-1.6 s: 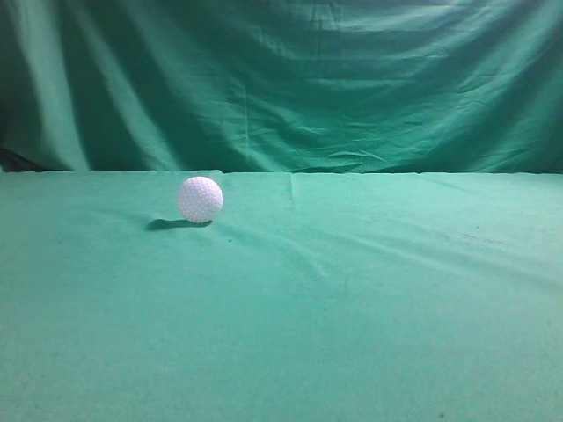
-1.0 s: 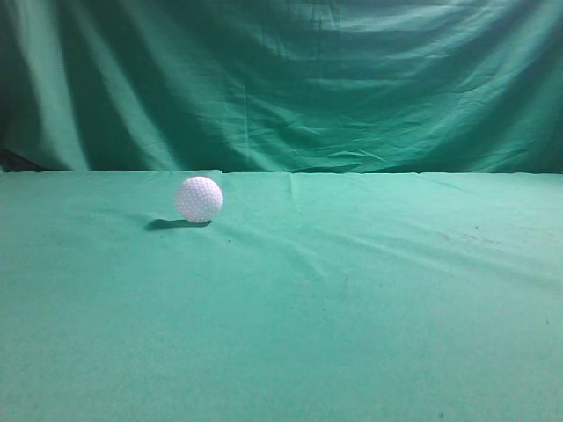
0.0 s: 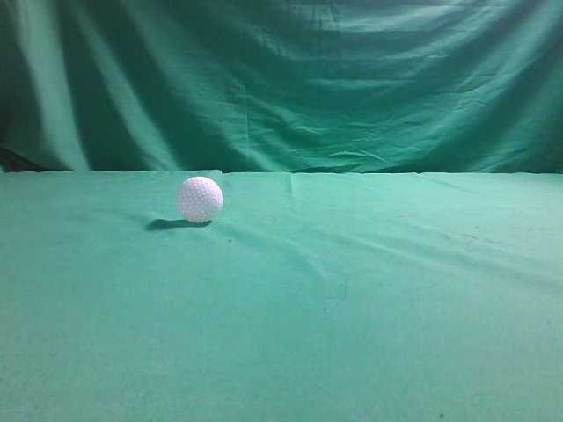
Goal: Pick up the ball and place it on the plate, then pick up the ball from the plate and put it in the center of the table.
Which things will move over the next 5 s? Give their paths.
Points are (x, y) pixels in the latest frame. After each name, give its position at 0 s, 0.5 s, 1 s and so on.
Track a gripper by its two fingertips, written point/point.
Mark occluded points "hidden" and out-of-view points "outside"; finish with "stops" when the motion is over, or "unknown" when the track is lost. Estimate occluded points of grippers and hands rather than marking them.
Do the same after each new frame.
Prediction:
white dimpled ball: (200, 200) (200, 200) (200, 200) (200, 200) (200, 200) (199, 199) (192, 183) (167, 116) hidden hidden hidden
left gripper: outside outside (125, 61)/(141, 53) (177, 145)/(204, 141) (178, 184)/(231, 180) (178, 198)/(232, 195) (172, 194)/(221, 191) (149, 131)/(193, 123) outside outside outside

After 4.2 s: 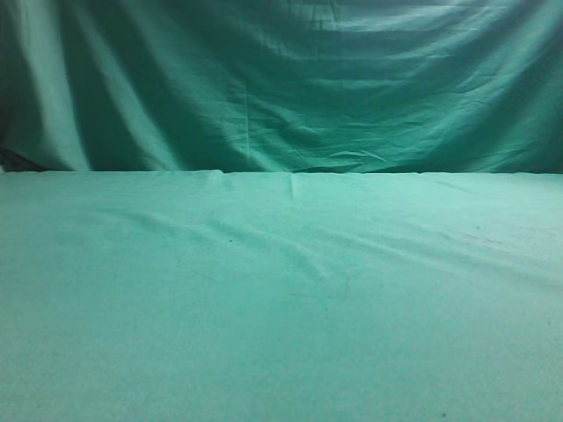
white dimpled ball: hidden hidden hidden hidden hidden (31, 238) (178, 264) (329, 275) (418, 269) (475, 263) (486, 266)

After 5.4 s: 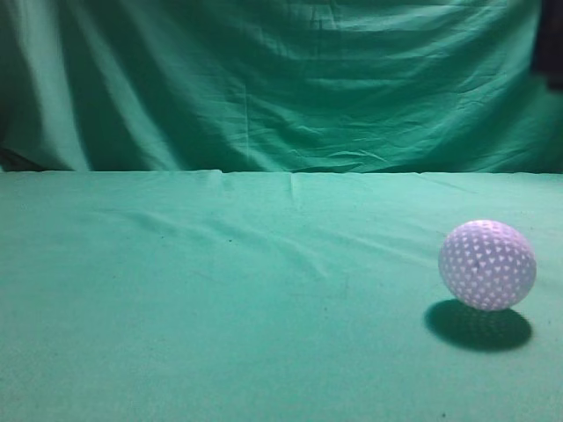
white dimpled ball: (486, 266) (487, 265) (488, 265) (448, 215) (272, 88) (173, 146) (164, 195) (169, 196) stops
right gripper: (542, 72)/(560, 87) (468, 212)/(526, 201) (457, 296)/(519, 264) (424, 236)/(479, 212) (244, 90)/(300, 95) (148, 153)/(197, 151) (130, 199)/(193, 191) (173, 43)/(191, 47) outside outside outside

